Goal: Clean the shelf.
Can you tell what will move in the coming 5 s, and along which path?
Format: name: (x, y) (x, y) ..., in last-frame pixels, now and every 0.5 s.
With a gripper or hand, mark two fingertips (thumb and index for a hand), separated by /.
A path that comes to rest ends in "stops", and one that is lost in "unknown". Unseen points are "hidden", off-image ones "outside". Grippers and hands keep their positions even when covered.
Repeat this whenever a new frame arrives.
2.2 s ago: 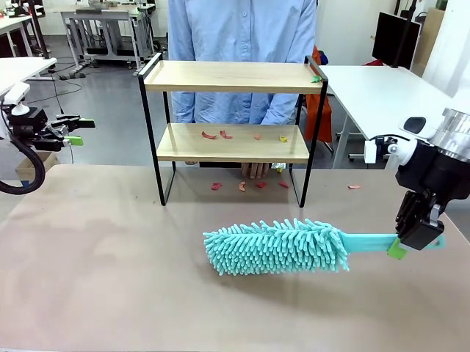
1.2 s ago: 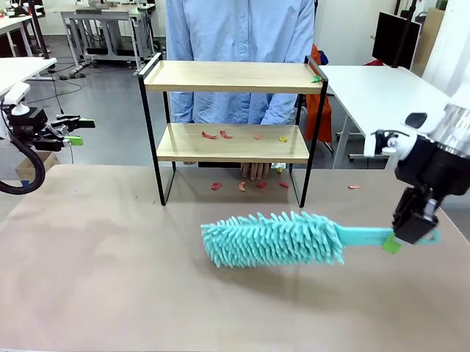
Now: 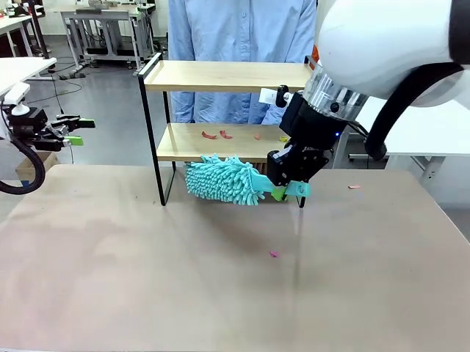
turquoise microfiber duster: (242, 182) (228, 183) (201, 183) (198, 184) (187, 188) (186, 193) (222, 195) (252, 197) (281, 198) (296, 203) (290, 212)
robot's right gripper: (281, 199)/(276, 199) (253, 202)/(248, 202) (210, 204)/(205, 204) (198, 205)/(193, 206) (182, 221)/(177, 220) (184, 221)/(179, 220) (229, 226)/(224, 225) (289, 233)/(284, 232) (305, 236)/(300, 235) (306, 236)/(301, 235) (303, 214)/(298, 215)

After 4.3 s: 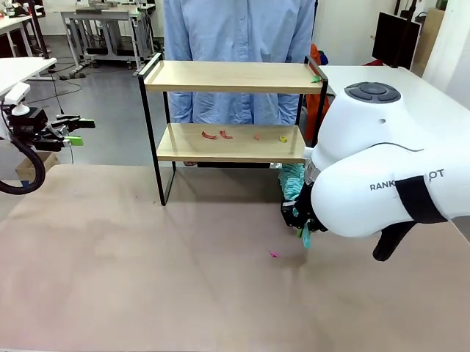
turquoise microfiber duster: (298, 199) (292, 208) (286, 217) (314, 231) (337, 240) stops
hand on the right: outside outside outside outside outside outside outside (234, 110)/(234, 116) (224, 121)/(222, 128) stops
robot's right gripper: (304, 237)/(299, 236) (306, 220)/(300, 220) (307, 228)/(302, 229) (389, 257)/(385, 260) (429, 263)/(426, 267) (423, 265)/(421, 269) stops

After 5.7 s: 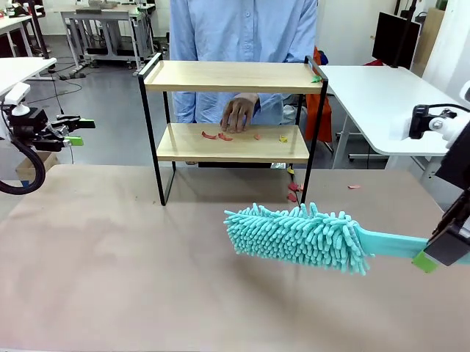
turquoise microfiber duster: (339, 242) (337, 234) (309, 204) (240, 138) (226, 125) (206, 121) (185, 116) (180, 123) (175, 131) (191, 136) (240, 139)
robot's right gripper: (423, 265)/(421, 269) (423, 265)/(421, 269) (379, 216)/(375, 218) (266, 151)/(260, 150) (256, 150)/(250, 149) (213, 141)/(206, 140) (183, 139)/(177, 138) (167, 153)/(162, 152) (164, 160)/(158, 159) (180, 165)/(174, 164) (249, 177)/(244, 175)

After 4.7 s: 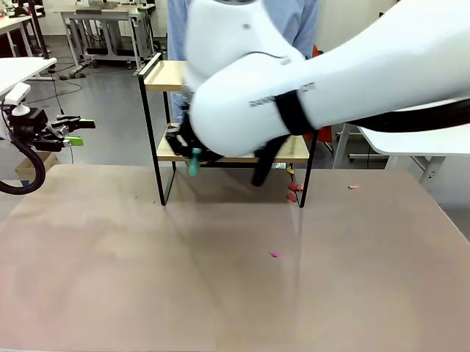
turquoise microfiber duster: (202, 138) (265, 140) (298, 142) (301, 137) (283, 128) (283, 173) (338, 219) (379, 239) (386, 241) (379, 226) (371, 207)
curved red paper strip: hidden hidden (315, 181) (322, 189) (326, 194) (326, 194) (326, 194) (326, 194) (326, 194) hidden hidden
robot's right gripper: (206, 170)/(201, 169) (275, 178)/(270, 176) (304, 179)/(298, 177) (303, 177)/(298, 176) (302, 153)/(296, 152) (344, 202)/(341, 203) (431, 237)/(431, 241) outside outside outside (447, 209)/(447, 212)

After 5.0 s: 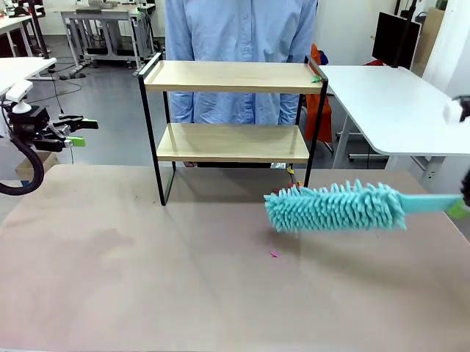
turquoise microfiber duster: (371, 207) (349, 191) (326, 175) (304, 159) (304, 159) (304, 159) (304, 159) (304, 159) (304, 159) (303, 160) (304, 163)
robot's left gripper: (87, 144)/(99, 126) (106, 173)/(113, 150) (129, 184)/(136, 164) (139, 187)/(145, 164) (181, 191)/(185, 165) (203, 180)/(205, 156) (220, 175)/(222, 151) (236, 176)/(238, 152) (245, 164)/(245, 162) (243, 168)/(243, 163) (242, 170)/(243, 165)
robot's right gripper: (447, 209)/(447, 212) (401, 176)/(402, 180) (369, 167)/(371, 171) (378, 168)/(380, 172) (378, 168)/(380, 172) (378, 168)/(380, 172) (378, 168)/(380, 172) (378, 168)/(380, 172) (378, 168)/(380, 172) (377, 168)/(379, 172) (378, 158)/(390, 180)

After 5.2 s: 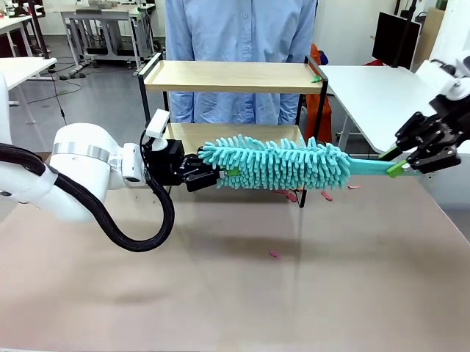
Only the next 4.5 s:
turquoise microfiber duster: (304, 165) (304, 166) (297, 136) (279, 62) (192, 4) (95, 8) (51, 36) (42, 76) (37, 85) (38, 86)
robot's left gripper: (242, 170)/(243, 166) (242, 171)/(243, 166) (242, 169)/(242, 164) (208, 74)/(208, 70) (123, 3)/(120, 1) (37, 10)/(31, 9) (21, 58)/(14, 56) (15, 97)/(9, 96) (11, 101)/(4, 100) (12, 102)/(6, 101)
robot's right gripper: (385, 152)/(399, 178) (448, 112)/(462, 135) (464, 112)/outside stops

